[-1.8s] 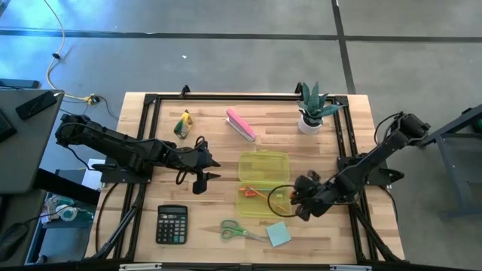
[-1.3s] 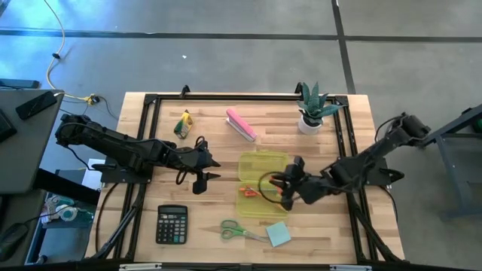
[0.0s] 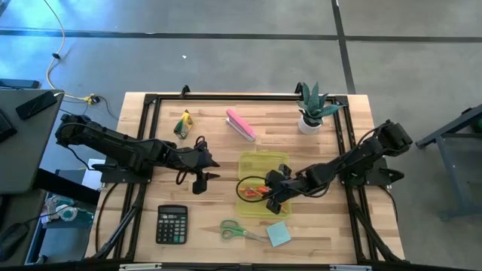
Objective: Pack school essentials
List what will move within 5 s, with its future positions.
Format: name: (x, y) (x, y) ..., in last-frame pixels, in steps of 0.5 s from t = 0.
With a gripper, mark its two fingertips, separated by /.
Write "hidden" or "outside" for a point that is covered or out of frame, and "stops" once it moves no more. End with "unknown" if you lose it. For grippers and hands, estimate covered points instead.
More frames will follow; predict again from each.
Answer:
robot's left gripper: (220, 167)/(220, 176) (218, 165)/(219, 174) (223, 169)/(221, 180) (224, 190)/(222, 201) (228, 209)/(225, 220) (230, 210)/(227, 221) (230, 211)/(227, 221) (229, 212)/(227, 222) (228, 214)/(227, 220) (227, 216)/(227, 217) (224, 219)/(224, 220)
robot's right gripper: (262, 193)/(265, 187) (265, 185)/(268, 178) (269, 170)/(273, 163) stops

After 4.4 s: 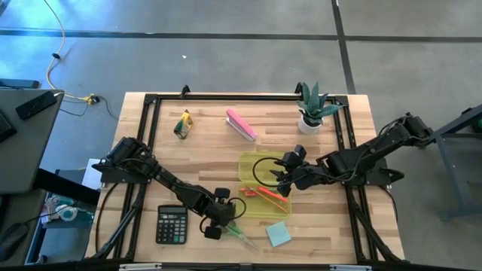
green-handled scissors: (238, 233) (235, 233) (234, 232) (246, 210) (253, 205) (260, 199) stops
robot's left gripper: (227, 217)/(227, 217) (225, 218)/(224, 219) (224, 217)/(224, 218) (236, 195)/(236, 196) (246, 181)/(246, 181) (248, 183)/(248, 184) (248, 185)/(248, 187) (248, 183)/(248, 187) (241, 177)/(241, 184) (214, 160)/(214, 166) (185, 138)/(188, 144)

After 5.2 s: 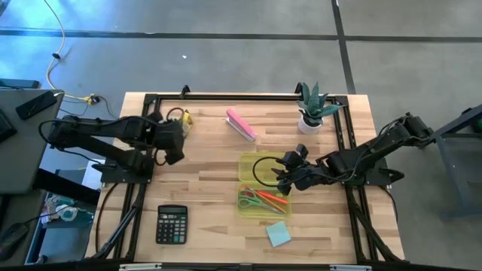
yellow and green crayon box: (183, 125) (183, 125) (183, 125) (183, 125) (183, 125) (183, 125) (188, 128) (199, 135) (213, 143) (234, 155) (246, 168)
robot's left gripper: (172, 131)/(176, 139) (168, 119)/(175, 127) (171, 116)/(179, 122) (177, 118)/(184, 124) (179, 120)/(186, 125) (181, 124)/(186, 128) (183, 127)/(186, 129) (191, 135)/(193, 137) (211, 142)/(212, 145) (232, 154)/(231, 157) (242, 168)/(240, 172)
robot's right gripper: (272, 168)/(276, 162) (272, 169)/(276, 162) (272, 169)/(276, 162) (272, 169)/(276, 162) (272, 169)/(276, 162) (272, 169)/(276, 162) (272, 169)/(276, 162) (272, 169)/(276, 162) (271, 170)/(274, 163) (271, 177)/(274, 170) (269, 186)/(272, 179)

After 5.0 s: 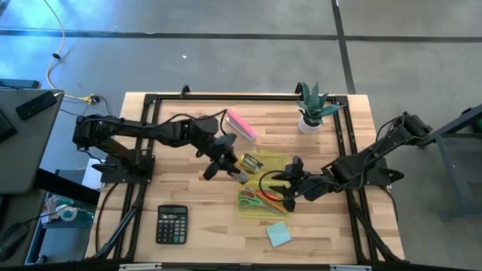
yellow and green crayon box: (246, 168) (249, 175) (254, 169) (254, 168) (255, 167) (255, 166) (257, 166) (261, 168) (269, 176) (271, 186) (273, 192)
robot's left gripper: (242, 168)/(240, 172) (246, 174)/(244, 178) (251, 169)/(250, 174) (252, 167)/(251, 172) (253, 167)/(252, 172) (253, 165)/(252, 170) (253, 161)/(251, 172) (245, 153)/(245, 164) (234, 151)/(233, 162) stops
robot's right gripper: (269, 186)/(272, 179) (267, 186)/(269, 177) (262, 180)/(266, 168) (260, 180)/(263, 167) (257, 171)/(259, 162) (258, 170)/(259, 165) (259, 171)/(260, 166) (263, 174)/(265, 169) (270, 184)/(272, 180) (273, 191)/(273, 187) (278, 195)/(278, 191)

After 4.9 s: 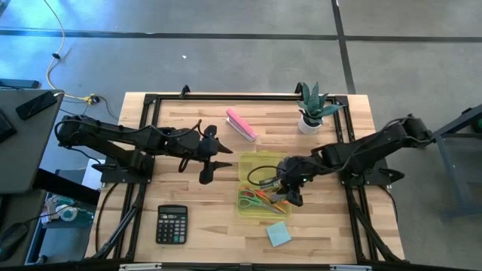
yellow and green crayon box: (273, 191) (274, 197) (272, 196) (270, 195) (268, 193) (264, 197) (266, 199) (267, 199) stops
robot's right gripper: (277, 193)/(277, 189) (279, 200)/(279, 197) (275, 193)/(275, 189) (277, 200)/(277, 196) (274, 195)/(274, 191) (270, 202)/(270, 198) (270, 203)/(269, 198) (271, 201)/(270, 193) (266, 193)/(266, 185) (269, 181)/(269, 175) (265, 186)/(265, 182)

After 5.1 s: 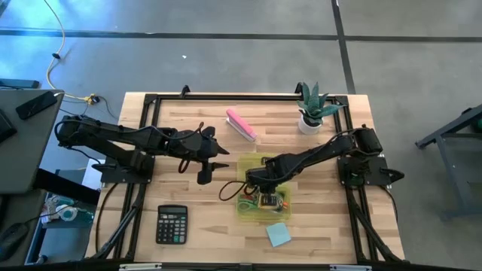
yellow and green crayon box: (270, 199) (270, 201) (270, 201) (270, 201) (270, 201) (270, 200) (270, 198) (270, 196) (271, 192) (272, 189) (272, 188)
robot's left gripper: (229, 154)/(228, 165) (229, 154)/(228, 165) (226, 154)/(226, 165) (223, 166)/(222, 176) (222, 174)/(221, 183) (226, 182)/(225, 191) (234, 191)/(231, 200) (238, 187)/(236, 196) (236, 183)/(235, 192) (235, 173)/(235, 182) (231, 171)/(230, 180)
robot's right gripper: (263, 189)/(263, 185) (261, 188)/(261, 185) (269, 179)/(269, 176) (282, 199)/(282, 196) (280, 191)/(280, 188) (275, 188)/(275, 185) (273, 184)/(273, 181) (281, 168)/(283, 165) (287, 162)/(289, 160) (287, 164)/(289, 161) (287, 174)/(288, 171)

